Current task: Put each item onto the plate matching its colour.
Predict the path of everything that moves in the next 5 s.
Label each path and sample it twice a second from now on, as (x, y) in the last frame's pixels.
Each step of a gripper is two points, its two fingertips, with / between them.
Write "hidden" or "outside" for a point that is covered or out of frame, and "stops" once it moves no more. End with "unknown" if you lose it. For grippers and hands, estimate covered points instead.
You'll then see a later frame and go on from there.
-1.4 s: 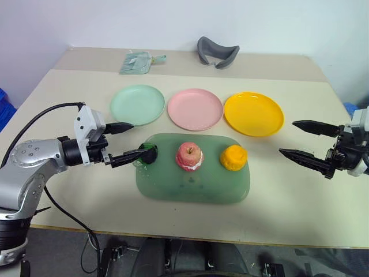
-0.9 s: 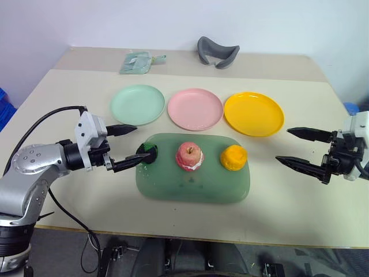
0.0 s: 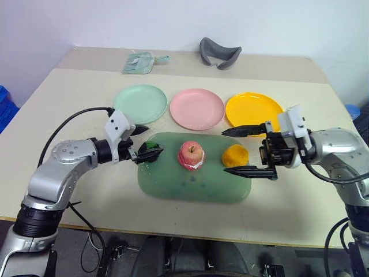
dark green and black toy food: (148, 153) (148, 153) (150, 151) (138, 117) (144, 105) hidden (148, 107) stops
pink apple-shaped cake: (191, 156) (191, 156) (191, 156) (191, 156) (191, 156) (191, 156) (191, 156) (194, 147) (196, 122) (196, 108) (194, 108)
left gripper: (149, 128)/(164, 149) (152, 139)/(166, 157) (153, 142)/(162, 152) (136, 110)/(146, 115) (136, 95)/(151, 101) (172, 105)/(187, 123) (194, 131)/(202, 154) (196, 133)/(204, 152) (195, 110)/(206, 124) (188, 106)/(201, 122) (171, 131)/(178, 154)
right gripper: (221, 133)/(223, 170) (217, 127)/(214, 161) (215, 120)/(209, 153) (210, 99)/(196, 125) (211, 94)/(193, 117) (228, 116)/(211, 140) (255, 149)/(239, 175) (265, 157)/(247, 183) (263, 147)/(244, 172) (255, 139)/(238, 161) (246, 140)/(232, 162)

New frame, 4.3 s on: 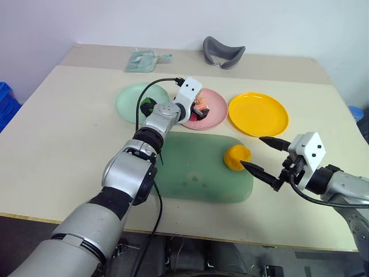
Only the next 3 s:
yellow-orange cake: (236, 158) (238, 156) (240, 155) (242, 135) (248, 107) (250, 111) (250, 111)
left gripper: (194, 96)/(210, 109) (178, 121)/(187, 141) (161, 146)/(164, 174) (161, 146)/(165, 175) (169, 131)/(179, 159) (168, 124)/(181, 149) (156, 119)/(172, 139)
right gripper: (259, 138)/(240, 161) (250, 139)/(234, 162) (241, 141)/(228, 162) (244, 128)/(230, 144) (249, 102)/(233, 115) (259, 104)/(241, 117) (276, 110)/(253, 123)

